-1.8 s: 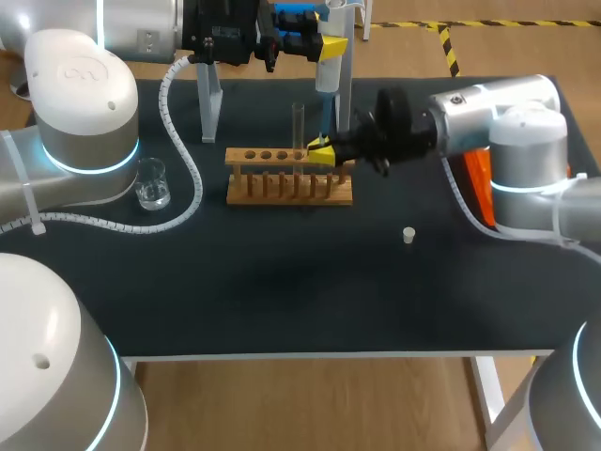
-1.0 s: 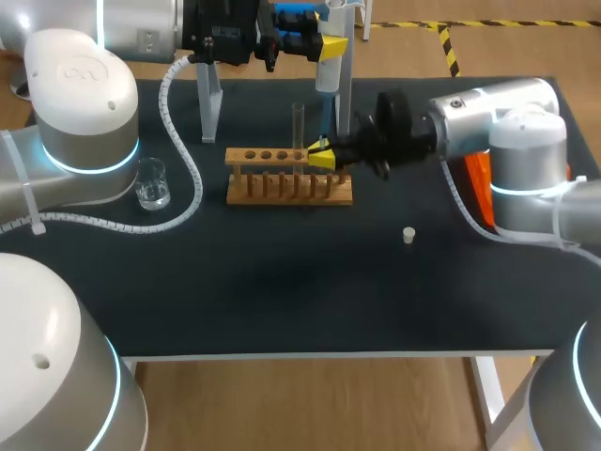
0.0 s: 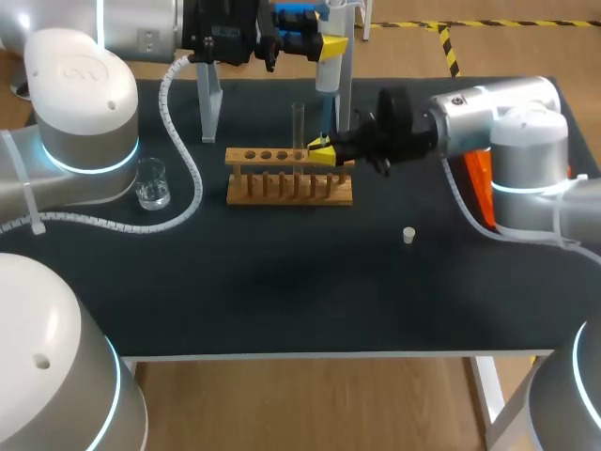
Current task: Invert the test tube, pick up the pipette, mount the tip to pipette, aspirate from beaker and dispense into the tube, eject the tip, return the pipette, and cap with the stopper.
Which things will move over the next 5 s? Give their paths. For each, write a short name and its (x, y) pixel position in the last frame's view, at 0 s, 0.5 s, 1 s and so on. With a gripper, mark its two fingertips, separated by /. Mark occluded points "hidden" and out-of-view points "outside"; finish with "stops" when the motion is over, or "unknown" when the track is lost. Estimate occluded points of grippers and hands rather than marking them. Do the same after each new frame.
blue pipette tip: (322, 145) (319, 142) (319, 143) (320, 147) (320, 142) (326, 153) (331, 159) (332, 161) (331, 160) (326, 154) (322, 149)
robot's right gripper: (306, 155)/(305, 153) (303, 152)/(302, 150) (304, 156)/(303, 153) (304, 159)/(303, 156) (303, 153)/(303, 150) (308, 165)/(307, 163) (315, 172)/(314, 170) (315, 172)/(314, 170) (315, 172)/(314, 170) (314, 170)/(313, 168) (305, 160)/(304, 158)

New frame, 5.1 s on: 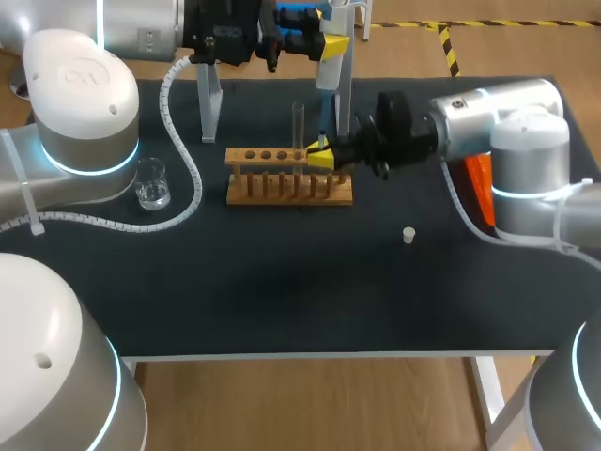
blue pipette tip: (321, 148) (322, 144) (321, 143) (321, 144) (321, 142) (322, 139) (321, 138) (321, 135) (321, 135) (320, 141) (319, 146)
robot's right gripper: (304, 159)/(303, 156) (306, 158)/(305, 155) (307, 155)/(306, 153) (304, 154)/(303, 152) (304, 151)/(303, 148) (304, 145)/(303, 143) (305, 143)/(304, 140) (302, 143)/(302, 140) (304, 135)/(302, 131) (330, 175)/(318, 143) (366, 210)/(350, 170)

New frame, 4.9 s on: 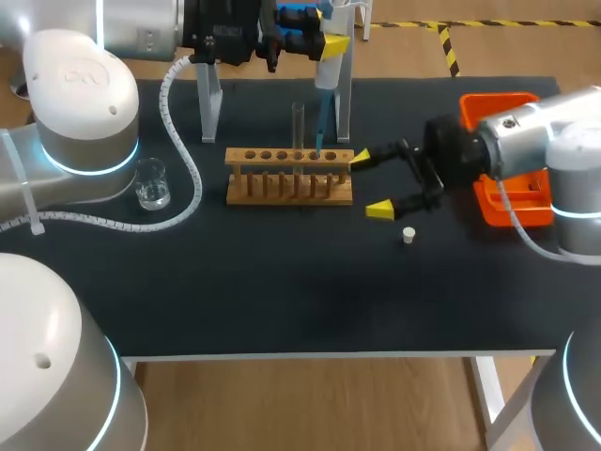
white and blue pipette: (330, 54) (330, 54) (329, 54) (265, 67) (190, 65) (145, 71) (134, 66) (129, 64) stops
blue pipette tip: (319, 146) (319, 146) (318, 143) (260, 155) (195, 151) (159, 156) (149, 151) stops
robot's left gripper: (344, 28)/(348, 39) (344, 28)/(348, 39) (341, 27)/(345, 38) (274, 47)/(279, 57) (192, 41)/(196, 51) (148, 50)/(152, 59) (138, 44)/(142, 52) (131, 43)/(136, 51) stops
robot's right gripper: (363, 210)/(347, 171) (368, 211)/(351, 171) (367, 211)/(351, 171) (367, 211)/(351, 171) (367, 211)/(351, 171) (367, 211)/(351, 171) (367, 211)/(351, 171) (367, 211)/(351, 171) (367, 211)/(351, 171) (367, 211)/(351, 171) (346, 217)/(333, 177)

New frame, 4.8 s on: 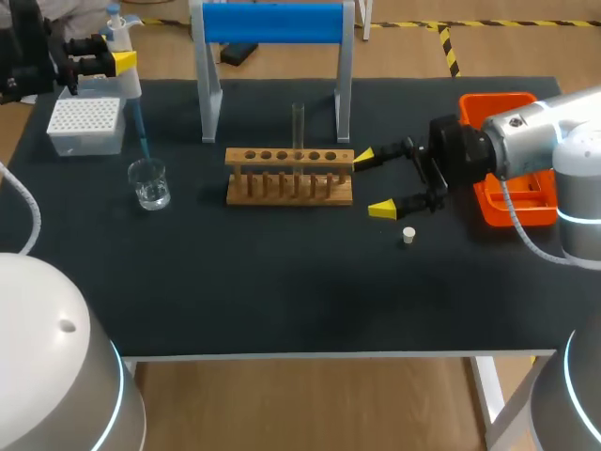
white and blue pipette: (128, 68) (128, 68) (128, 68) (128, 68) (128, 68) (128, 68) (128, 68) (128, 68) (128, 71) (127, 83) (129, 93)
blue pipette tip: (146, 150) (146, 150) (146, 150) (146, 150) (146, 150) (146, 150) (146, 150) (145, 151) (145, 153) (145, 162) (147, 169)
robot's left gripper: (130, 45)/(135, 54) (130, 45)/(135, 54) (130, 45)/(135, 54) (130, 45)/(135, 54) (130, 45)/(135, 54) (130, 45)/(135, 54) (130, 45)/(135, 54) (130, 45)/(135, 54) (128, 48)/(133, 57) (129, 63)/(135, 71) (131, 67)/(136, 75)
robot's right gripper: (364, 211)/(349, 170) (316, 222)/(308, 181) (279, 239)/(282, 196) (256, 236)/(266, 197) (239, 232)/(252, 193) stops

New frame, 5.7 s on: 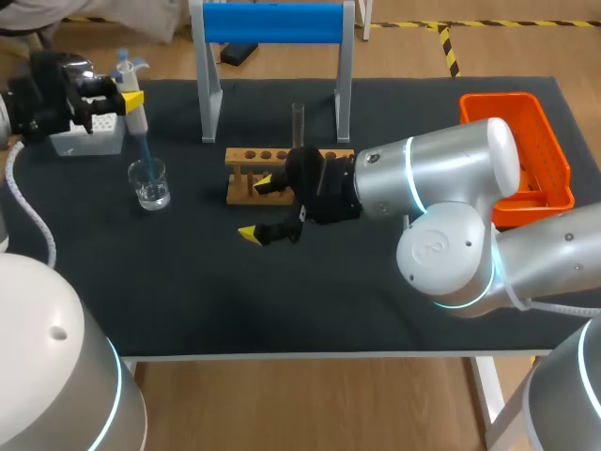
white and blue pipette: (134, 106) (136, 115) (134, 116) stops
robot's left gripper: (137, 86)/(142, 94) (139, 94)/(144, 102) (136, 95)/(141, 103) stops
robot's right gripper: (239, 232)/(252, 193) (238, 232)/(251, 193) (238, 232)/(251, 193) (239, 232)/(252, 193) (239, 232)/(252, 193) (239, 232)/(252, 193) (242, 219)/(251, 176) (270, 151)/(275, 108) (259, 102)/(259, 61) (213, 77)/(214, 40) (173, 60)/(173, 49)

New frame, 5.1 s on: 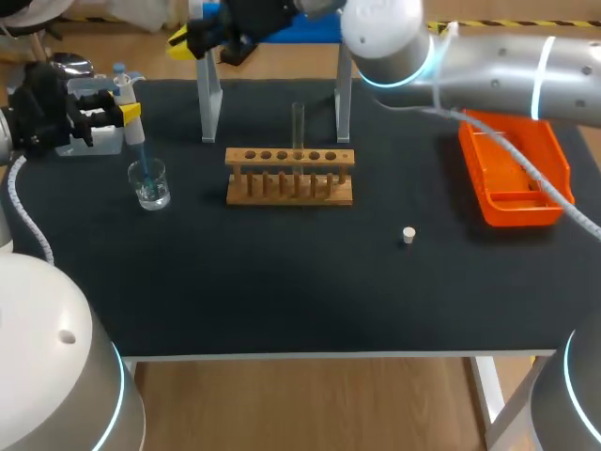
robot's right gripper: (167, 56)/(167, 50) (137, 53)/(137, 53) (118, 58)/(118, 58) (110, 59)/(110, 59) (106, 58)/(107, 58) (109, 60)/(109, 60) (108, 62)/(108, 62) (110, 66)/(110, 66) (110, 72)/(110, 72) (112, 75)/(112, 75) (123, 57)/(123, 43)

